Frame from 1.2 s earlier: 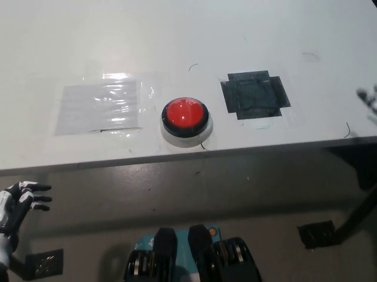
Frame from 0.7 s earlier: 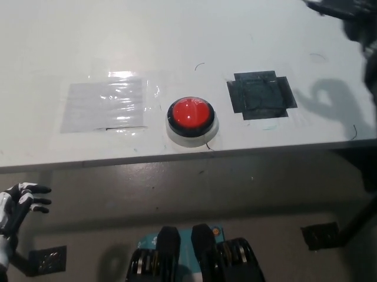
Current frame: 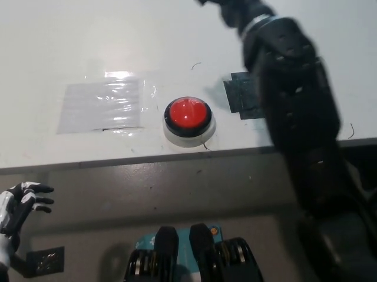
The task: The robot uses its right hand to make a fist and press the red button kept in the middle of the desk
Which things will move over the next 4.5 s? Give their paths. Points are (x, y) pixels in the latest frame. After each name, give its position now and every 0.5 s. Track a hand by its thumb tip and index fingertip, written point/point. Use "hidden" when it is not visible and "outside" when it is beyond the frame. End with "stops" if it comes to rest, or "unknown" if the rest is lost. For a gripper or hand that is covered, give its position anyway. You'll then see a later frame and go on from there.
left robot hand: (32, 194)/(53, 189) (34, 191)/(55, 187) (33, 178)/(55, 174) (32, 168)/(54, 165) (31, 165)/(54, 163) (33, 166)/(55, 164) (33, 170)/(54, 166) (32, 176)/(53, 173) (29, 181)/(51, 179) (26, 183)/(49, 180)
right robot hand: (187, 0)/(203, 0) (138, 19)/(156, 22) (156, 63)/(171, 67) (163, 90)/(176, 94) (166, 108)/(178, 110) (168, 110)/(178, 111) (173, 66)/(182, 72) (208, 6)/(219, 17) (304, 33)/(320, 28) (364, 96)/(369, 87)

